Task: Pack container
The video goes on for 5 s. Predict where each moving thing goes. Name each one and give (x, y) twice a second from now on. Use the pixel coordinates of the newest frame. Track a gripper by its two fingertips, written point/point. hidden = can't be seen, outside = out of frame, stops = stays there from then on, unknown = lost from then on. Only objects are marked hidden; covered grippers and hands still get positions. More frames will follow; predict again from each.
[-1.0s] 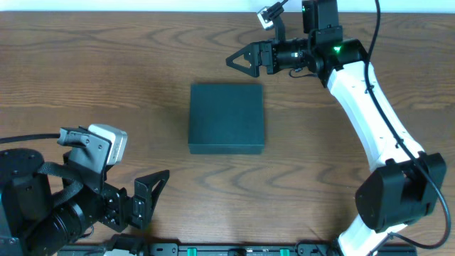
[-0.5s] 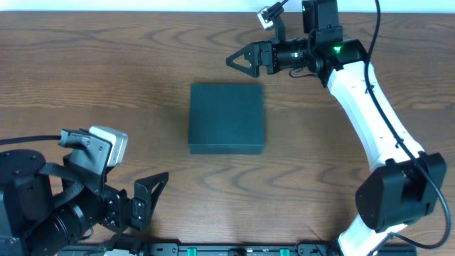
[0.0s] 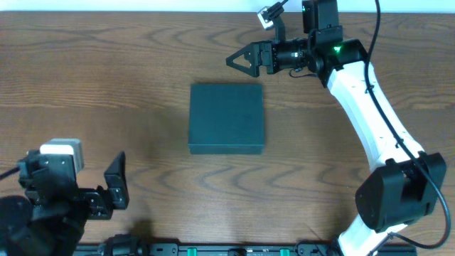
left gripper: (123, 151)/(57, 151) (116, 147)/(72, 164) (127, 148)/(91, 167) (134, 150)/(97, 165) stops
right gripper: (226, 61)/(229, 65) (226, 61)/(229, 65) (226, 61)/(229, 65) (226, 61)/(229, 65) (227, 61)/(229, 65) (246, 83)/(260, 82) (285, 135)/(320, 129) (283, 171)/(319, 156) (278, 180)/(312, 162) stops

